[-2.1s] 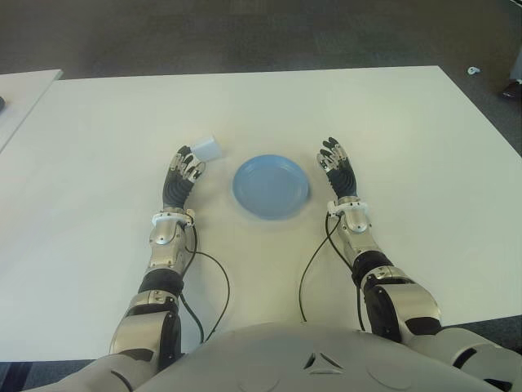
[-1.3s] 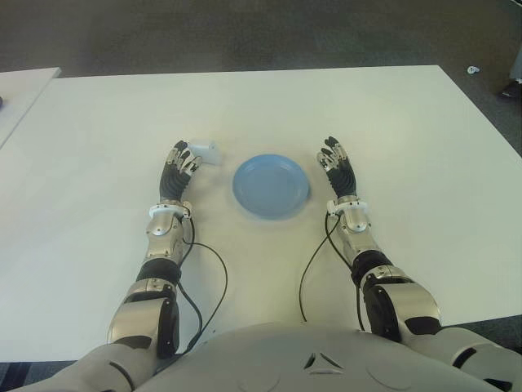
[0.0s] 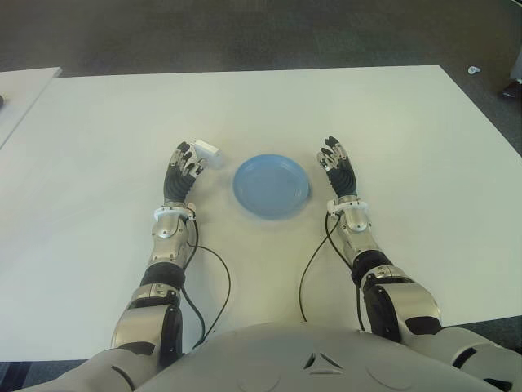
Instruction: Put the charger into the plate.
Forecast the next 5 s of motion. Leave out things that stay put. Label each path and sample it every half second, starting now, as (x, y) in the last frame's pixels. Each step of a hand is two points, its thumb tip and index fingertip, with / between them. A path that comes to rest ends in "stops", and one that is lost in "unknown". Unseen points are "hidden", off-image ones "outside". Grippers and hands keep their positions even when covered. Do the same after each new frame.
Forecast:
white charger: (206, 153) (209, 153) (210, 153) (214, 153) (217, 154) (218, 155) stops
left robot hand: (205, 160)/(186, 143) (209, 157)/(192, 140) (206, 147)/(193, 138) (213, 144)/(201, 136) (220, 145)/(207, 136) (223, 146)/(209, 136) (227, 148)/(212, 137) (228, 150)/(212, 137) (228, 150)/(211, 133) (229, 154)/(211, 132) (227, 154)/(210, 131)

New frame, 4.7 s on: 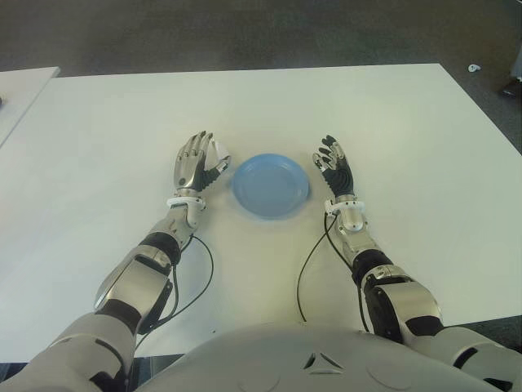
left robot hand: (229, 156)/(212, 133) (225, 153)/(209, 130) (221, 150)/(206, 127) (217, 138)/(205, 116) (213, 134)/(203, 114) (212, 139)/(203, 120) (210, 143)/(203, 122) (209, 150)/(203, 126) (209, 152)/(204, 128) (213, 152)/(209, 127) (220, 150)/(217, 123)

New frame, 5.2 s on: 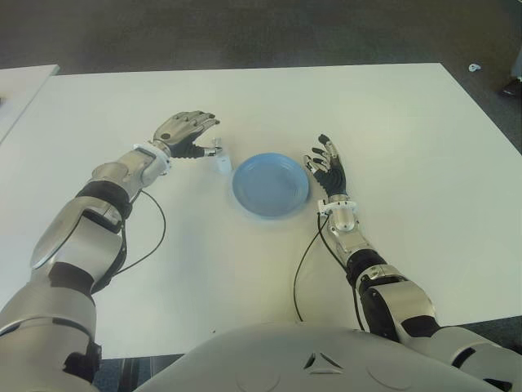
left robot hand: (222, 149)/(219, 122) (223, 149)/(221, 120) (225, 151)/(223, 123) (225, 154)/(222, 126) (224, 156)/(220, 129) (226, 159)/(220, 134) (227, 159)/(220, 135) (228, 158)/(220, 135) (228, 158)/(220, 135) (227, 158)/(219, 135) (224, 160)/(213, 135)

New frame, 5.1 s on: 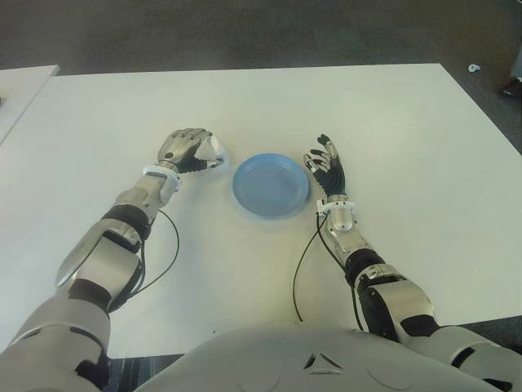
white charger: (218, 154) (214, 149) (216, 148) (219, 148) (219, 149) (219, 149) (219, 149) (219, 149) (219, 149) (220, 148) (224, 143)
left robot hand: (223, 160)/(211, 135) (209, 164)/(199, 140) (211, 164)/(201, 141) (214, 164)/(203, 142) (214, 164)/(203, 142) (215, 163)/(203, 141) (218, 157)/(204, 134) (221, 152)/(206, 129) (225, 149)/(210, 127) (229, 152)/(215, 126) (232, 156)/(220, 124)

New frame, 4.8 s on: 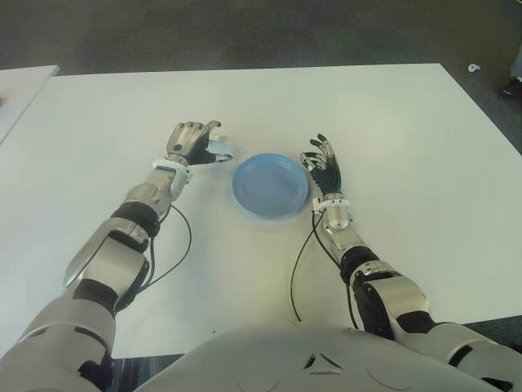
white charger: (221, 147) (229, 138) stops
left robot hand: (232, 157)/(220, 125) (232, 154)/(219, 122) (240, 151)/(219, 122) (248, 147)/(220, 122) (248, 151)/(223, 124) (247, 145)/(222, 115) (247, 140)/(223, 105) (248, 136)/(223, 102) (255, 131)/(235, 96) (253, 154)/(248, 111) (245, 163)/(246, 122)

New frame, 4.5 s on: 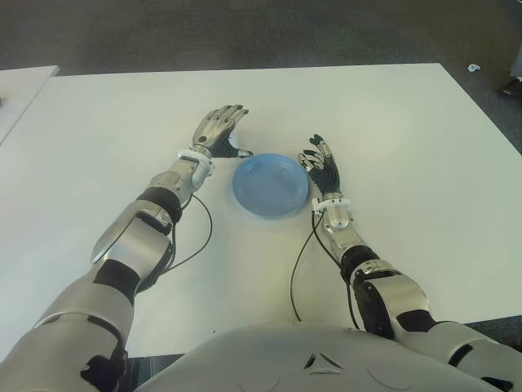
white charger: (232, 136) (231, 137) (230, 137) (227, 137) (224, 138) (222, 139) (219, 143) (213, 150) (204, 169) (197, 185) (194, 191)
left robot hand: (253, 154)/(248, 111) (245, 163)/(246, 122) (237, 171)/(245, 133) (233, 171)/(239, 134) (234, 167)/(236, 131) (233, 165)/(234, 132) (228, 170)/(231, 137) (216, 180)/(224, 147) (201, 203)/(215, 168) (191, 215)/(210, 179) (192, 210)/(210, 172)

